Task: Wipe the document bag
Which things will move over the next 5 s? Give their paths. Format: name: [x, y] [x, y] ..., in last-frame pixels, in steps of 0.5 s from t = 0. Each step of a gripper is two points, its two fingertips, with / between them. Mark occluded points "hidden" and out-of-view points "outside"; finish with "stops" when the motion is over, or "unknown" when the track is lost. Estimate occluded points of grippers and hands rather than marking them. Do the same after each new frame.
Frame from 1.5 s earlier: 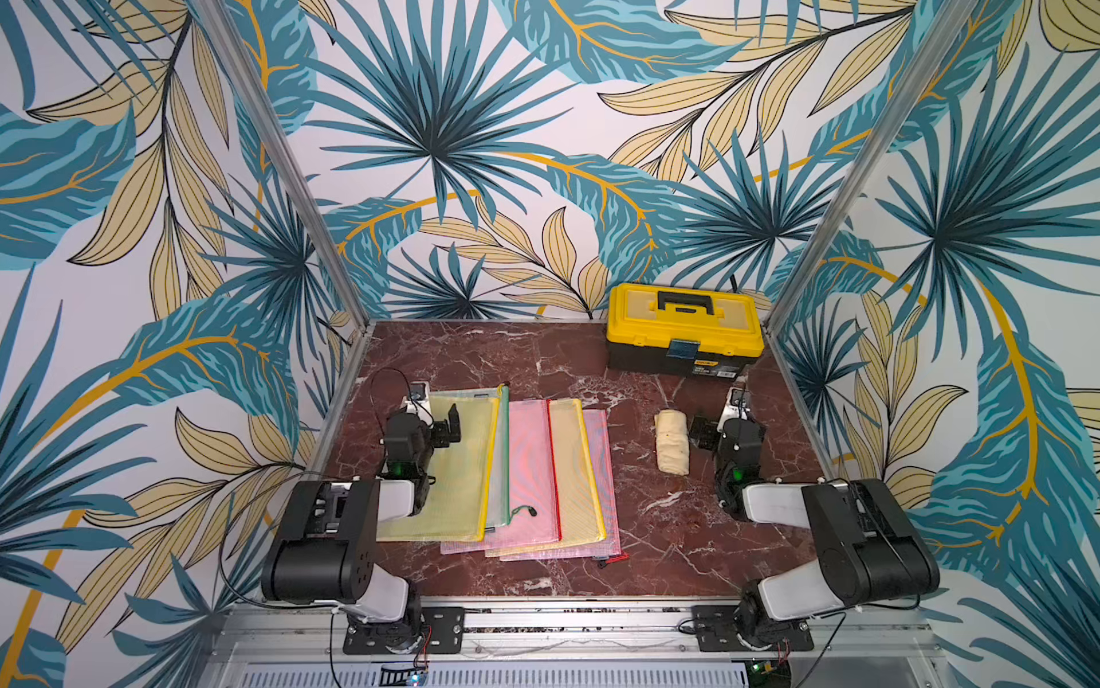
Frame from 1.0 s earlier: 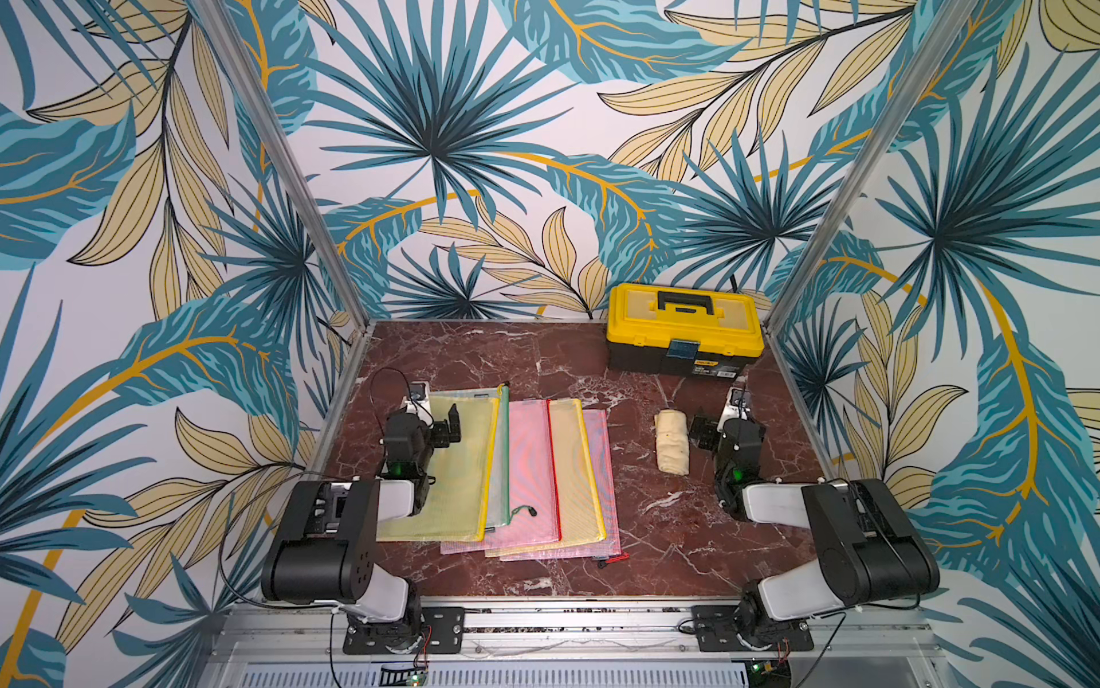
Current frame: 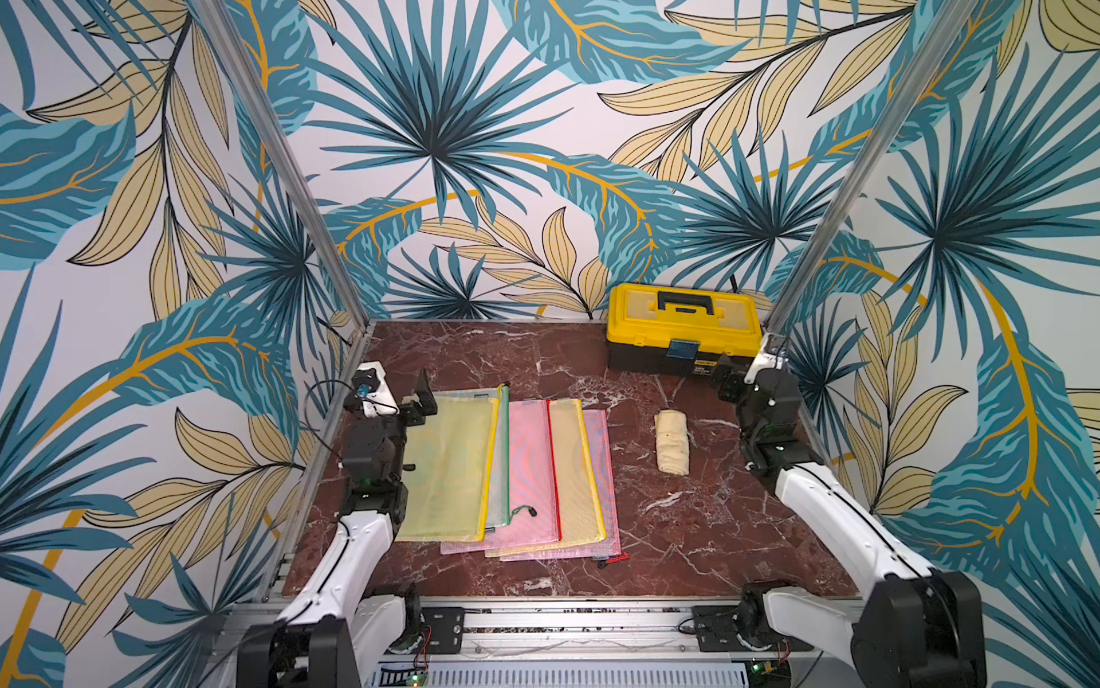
pink mesh document bag: [555, 482] [555, 482] [555, 482] [555, 482] [555, 482] [555, 482] [563, 475] [594, 441] [588, 427] [577, 452] [602, 468]
robot's left gripper: [371, 374]/[420, 367] [358, 304]/[415, 316] [392, 290]/[447, 299] [527, 383]/[566, 398] [507, 411]/[546, 418] [497, 425]/[535, 427] [495, 427]/[533, 428] [487, 429]/[525, 428] [467, 422]/[504, 418] [460, 420]/[497, 413] [472, 427]/[507, 421]
robot's right gripper: [726, 352]/[775, 365] [732, 349]/[779, 366] [707, 359]/[748, 374] [635, 404]/[667, 412] [612, 438]/[635, 443] [594, 449]/[610, 451] [608, 442]/[609, 443] [624, 392]/[625, 392] [576, 368]/[577, 368] [619, 409]/[620, 410] [628, 420]/[640, 423]

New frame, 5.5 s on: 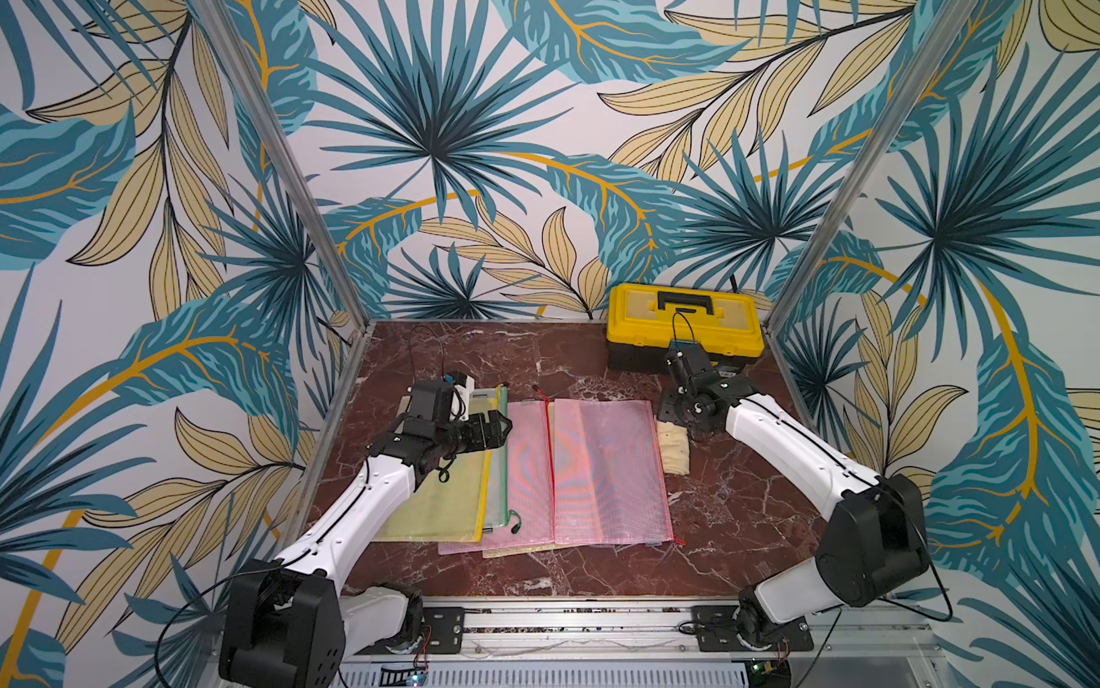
beige wiping cloth: [672, 442] [672, 442] [672, 442] [672, 440] [667, 432] [678, 437] [655, 445] [670, 420] [656, 458] [650, 464] [648, 463]
robot's left gripper: [475, 431]/[510, 424] [476, 431]/[510, 425] [476, 431]/[510, 426] [476, 433]/[511, 427] [477, 435]/[511, 429] [479, 435]/[513, 429] [517, 448]/[547, 444] [523, 452]/[553, 448] [539, 456]/[566, 452] [548, 466]/[573, 463] [553, 462]/[577, 459]
robot's right gripper: [666, 408]/[693, 414] [674, 428]/[692, 449] [678, 425]/[688, 451] [676, 426]/[685, 452] [663, 418]/[677, 440] [678, 433]/[680, 435] [650, 422]/[653, 424] [694, 410]/[697, 412] [654, 465]/[657, 467] stops

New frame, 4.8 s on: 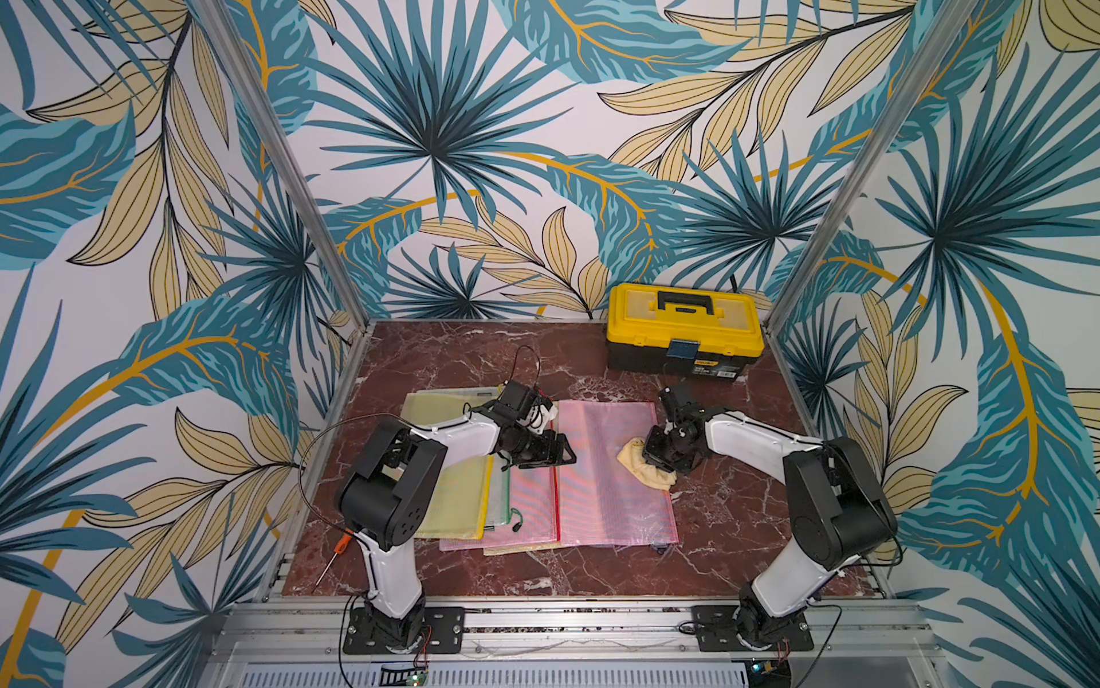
pink mesh document bag: [614, 471] [614, 471] [614, 471] [615, 471] [628, 472] [645, 480] [651, 485] [651, 485] [651, 485] [648, 484] [644, 479]
beige wiping cloth: [648, 463] [648, 463] [648, 463] [648, 463] [665, 472] [658, 455] [642, 441] [634, 443] [638, 444] [635, 447] [673, 462]
robot's left gripper: [552, 463]/[576, 461] [555, 459]/[579, 457] [558, 459]/[581, 456] [568, 456]/[580, 454] [579, 457]/[579, 457] [615, 465]/[615, 465] [608, 471]/[608, 471] [607, 470]/[607, 470] stops
robot's right gripper: [648, 462]/[651, 464] [648, 462]/[651, 464] [648, 462]/[651, 464] [648, 462]/[651, 464] [661, 470]/[665, 472] [669, 449]/[673, 451] [625, 416]/[628, 418] [683, 439]/[687, 441] [633, 440]/[636, 442] [657, 445]/[660, 447] [670, 460]/[673, 462]

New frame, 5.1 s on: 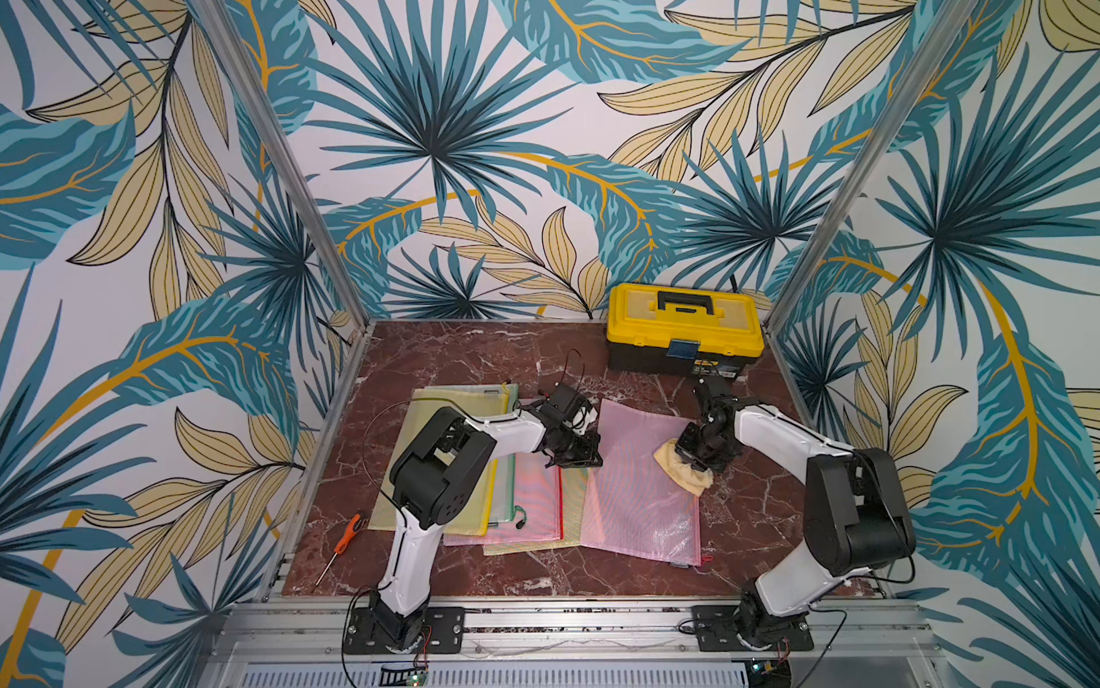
pink mesh document bag: [643, 478] [643, 471] [643, 464] [637, 458] [636, 445] [632, 447] [635, 449] [636, 449] [637, 450] [637, 453] [633, 460]
beige wiping cloth: [684, 466] [656, 471] [628, 476] [651, 484] [607, 492] [684, 504] [650, 485] [636, 460] [658, 446] [629, 421] [659, 417]
robot's left gripper: [600, 462]/[601, 462] [602, 447]/[602, 447] [596, 453]/[597, 453] [594, 451]/[594, 451] [593, 437]/[593, 437] [588, 441]/[588, 441] [588, 442]/[588, 442] [588, 443]/[588, 443] stops
robot's right gripper: [685, 463]/[688, 465] [626, 465]/[629, 466] [659, 468]/[663, 470] [662, 482]/[665, 484] [607, 488]/[611, 490] [685, 500]/[688, 503] [624, 475]/[626, 478] [662, 471]/[664, 474] [652, 446]/[654, 448] [625, 417]/[628, 419] [683, 415]/[686, 417]

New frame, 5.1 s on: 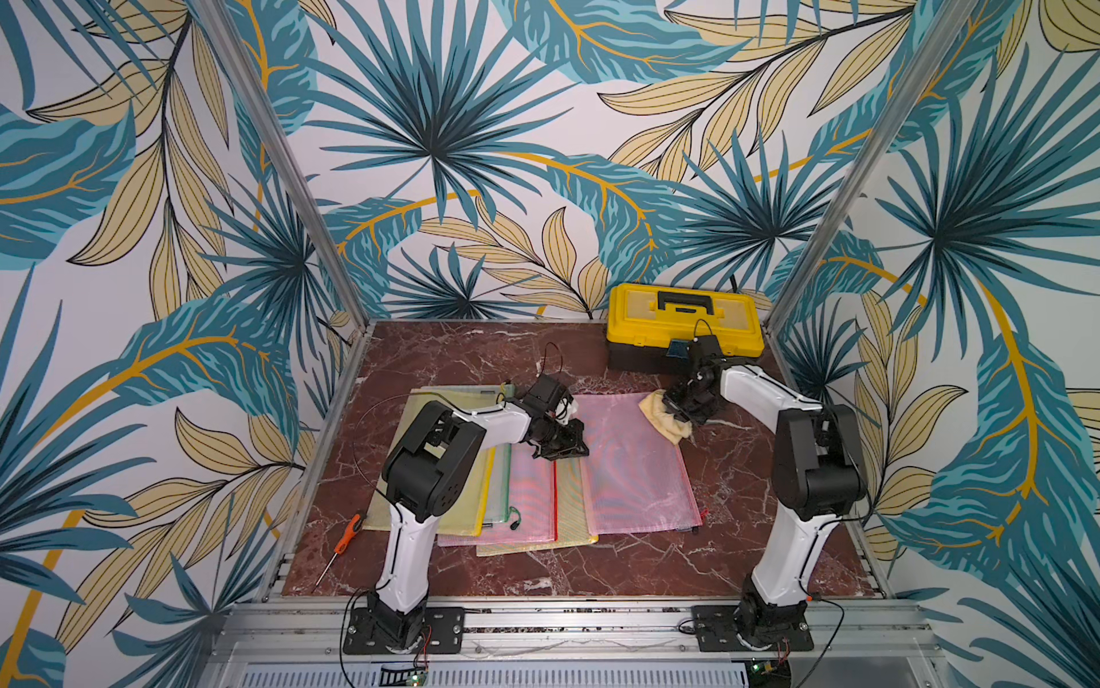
pink mesh document bag: [632, 461] [614, 448] [578, 437] [537, 444] [587, 451] [610, 461] [612, 463] [613, 463] [616, 463] [617, 463] [622, 472]
beige wiping cloth: [665, 416] [659, 414] [694, 427] [693, 449] [702, 455] [709, 464] [671, 474] [657, 479] [656, 481] [655, 482] [658, 467]
robot's left gripper: [587, 453]/[587, 453] [587, 452]/[588, 451] [528, 405]/[528, 405] [519, 392]/[520, 392] [622, 419]/[622, 419] [631, 416]/[665, 417] [545, 401]/[572, 398] [560, 426]/[581, 427] [569, 435]/[583, 435] [574, 444]/[578, 444] [578, 451]/[578, 451]
robot's right gripper: [666, 412]/[669, 414] [671, 420]/[673, 422] [702, 409]/[704, 411] [695, 446]/[698, 449] [705, 449]/[708, 452] [720, 459]/[723, 462] [667, 469]/[670, 470] [656, 477]/[659, 479] [656, 478]/[659, 480] [656, 478]/[659, 480] [662, 454]/[665, 456]

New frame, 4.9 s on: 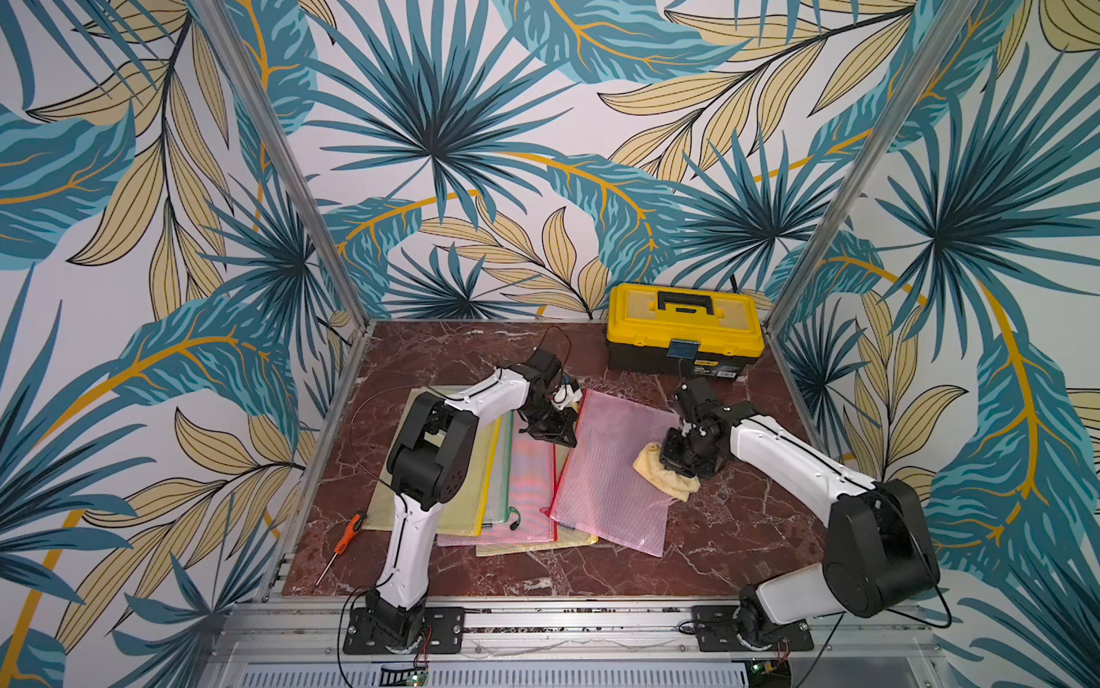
pink mesh document bag: [617, 468] [644, 487] [642, 488] [641, 488] [639, 490] [636, 483] [636, 477] [637, 473] stops
beige wiping cloth: [665, 471] [631, 452] [650, 438] [630, 432] [688, 449] [683, 460] [644, 480] [628, 497] [651, 513] [648, 524] [645, 522]
robot's left gripper: [576, 445]/[576, 445] [595, 470]/[596, 470] [592, 473]/[592, 473] [590, 474]/[590, 474] [590, 473]/[590, 473] [587, 469]/[587, 469] [584, 464]/[585, 464] stops
robot's right gripper: [667, 466]/[670, 468] [627, 448]/[631, 449] [663, 432]/[667, 434] [612, 429]/[616, 431] [679, 441]/[683, 443] [651, 463]/[654, 465] [610, 475]/[613, 477] [677, 494]/[681, 496] [611, 516]/[614, 518] [669, 516]/[672, 518] [636, 519]/[639, 521]

